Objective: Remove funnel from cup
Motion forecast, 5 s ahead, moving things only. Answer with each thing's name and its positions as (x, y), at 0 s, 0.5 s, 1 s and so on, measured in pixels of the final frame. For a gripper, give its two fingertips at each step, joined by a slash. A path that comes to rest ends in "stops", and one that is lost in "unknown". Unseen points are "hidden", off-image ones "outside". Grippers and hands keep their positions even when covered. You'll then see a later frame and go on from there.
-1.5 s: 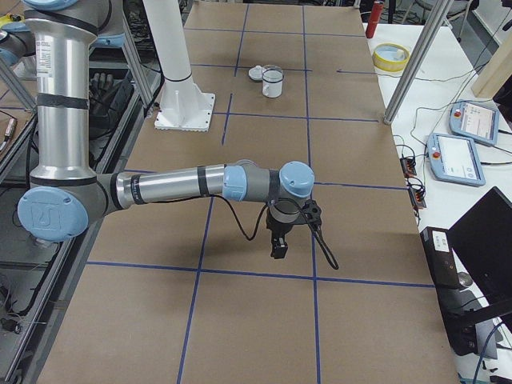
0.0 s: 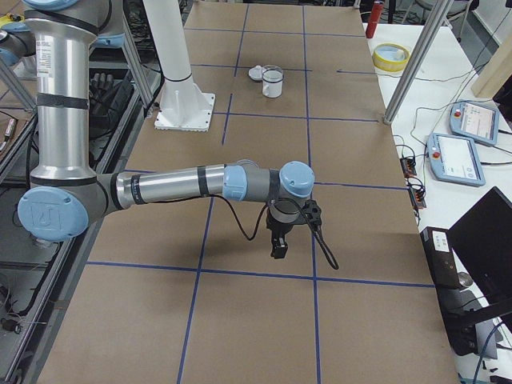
clear glass funnel: (272, 74) (272, 74) (272, 74) (272, 74) (272, 74) (272, 74) (272, 73) (272, 68) (273, 62) (276, 58) (307, 67)
robot's left gripper: outside (306, 2)/(304, 7) (303, 30)/(304, 37) (289, 54)/(293, 63) (279, 70)/(283, 80) (278, 79)/(280, 86) (277, 81)/(279, 86) (277, 82)/(278, 84) (274, 75)/(274, 76) (281, 62)/(281, 63) (319, 62)/(320, 62)

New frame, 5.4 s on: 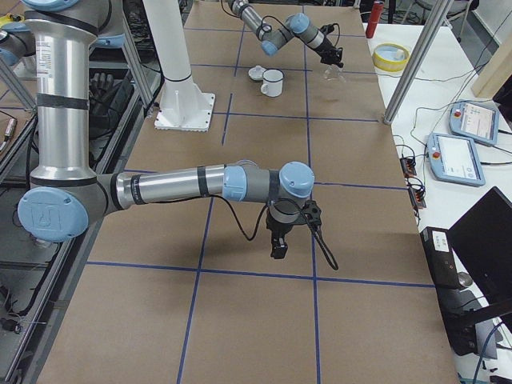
clear glass funnel: (334, 74) (337, 80) (340, 84) stops
robot's left gripper: (341, 69)/(342, 69) (348, 77)/(349, 76) (344, 79)/(349, 77) (333, 71)/(345, 68) (305, 52)/(312, 55) (279, 41)/(281, 48) (266, 59)/(266, 67) (264, 64)/(263, 73) (261, 66)/(261, 75) stops

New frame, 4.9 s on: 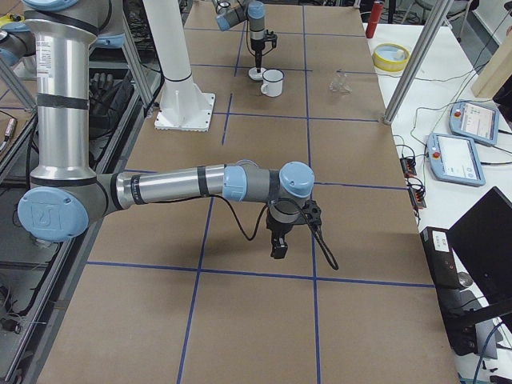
white lid with knob: (258, 74) (258, 74) (258, 71) (261, 65) (264, 60) (268, 64) (273, 68) (276, 71) stops
robot's left gripper: (260, 69)/(260, 76) (260, 70)/(260, 76) (258, 70)/(258, 73) (257, 59)/(256, 62) (266, 57)/(267, 60) (275, 63)/(276, 67) (278, 67)/(278, 70) (277, 68)/(278, 72) stops

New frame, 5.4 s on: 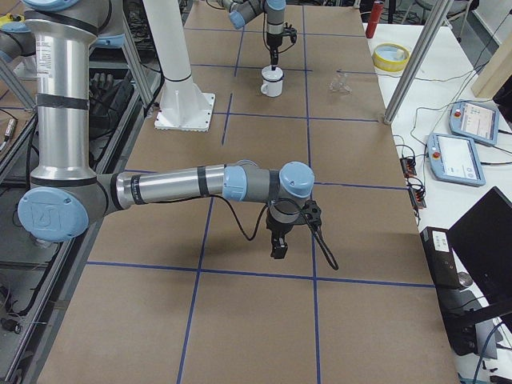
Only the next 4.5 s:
robot's left gripper: (274, 69)/(274, 73) (274, 69)/(274, 73) (273, 65)/(275, 74) (285, 50)/(282, 59) (294, 11)/(289, 19) outside outside stops

